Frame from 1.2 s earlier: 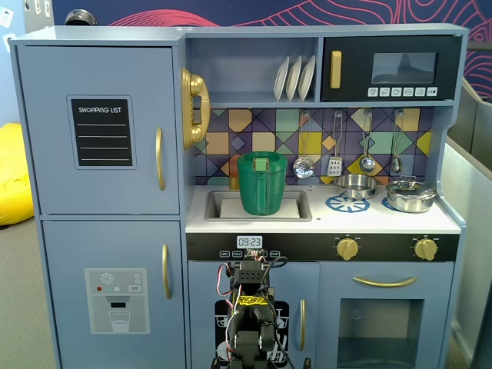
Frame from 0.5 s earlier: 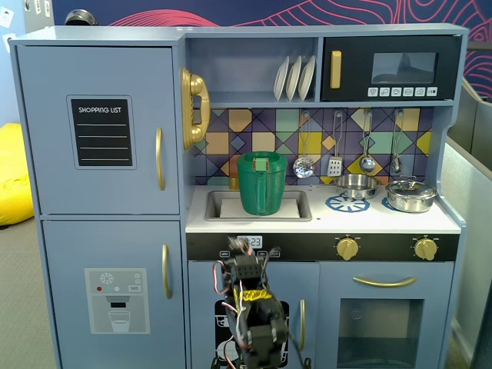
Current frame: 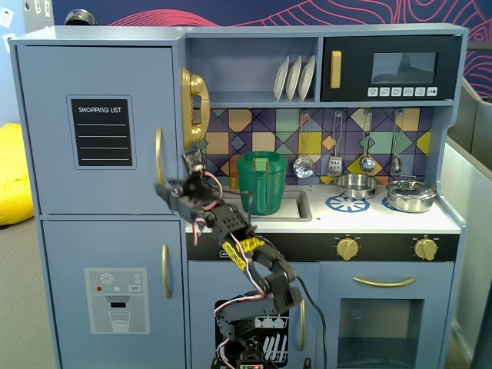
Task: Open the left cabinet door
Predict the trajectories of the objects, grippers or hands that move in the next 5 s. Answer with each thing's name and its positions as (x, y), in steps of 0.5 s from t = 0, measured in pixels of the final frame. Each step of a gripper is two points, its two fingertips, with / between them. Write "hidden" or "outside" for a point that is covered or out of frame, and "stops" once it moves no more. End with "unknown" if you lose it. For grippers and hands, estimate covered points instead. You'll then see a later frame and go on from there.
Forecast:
blue cabinet door with shopping list: (102, 131) (102, 131) (101, 132) (96, 137) (92, 139) (90, 140) (83, 142) (69, 147) (63, 149) stops
gripper: (167, 185)/(164, 186) (162, 158)/(147, 162) (157, 161)/(142, 165) (122, 171)/(109, 179) (133, 173)/(123, 180) (179, 164)/(169, 167) (139, 179)/(132, 184) (155, 194)/(147, 198) (249, 274)/(243, 273) (258, 328)/(256, 328) (258, 334)/(256, 334)

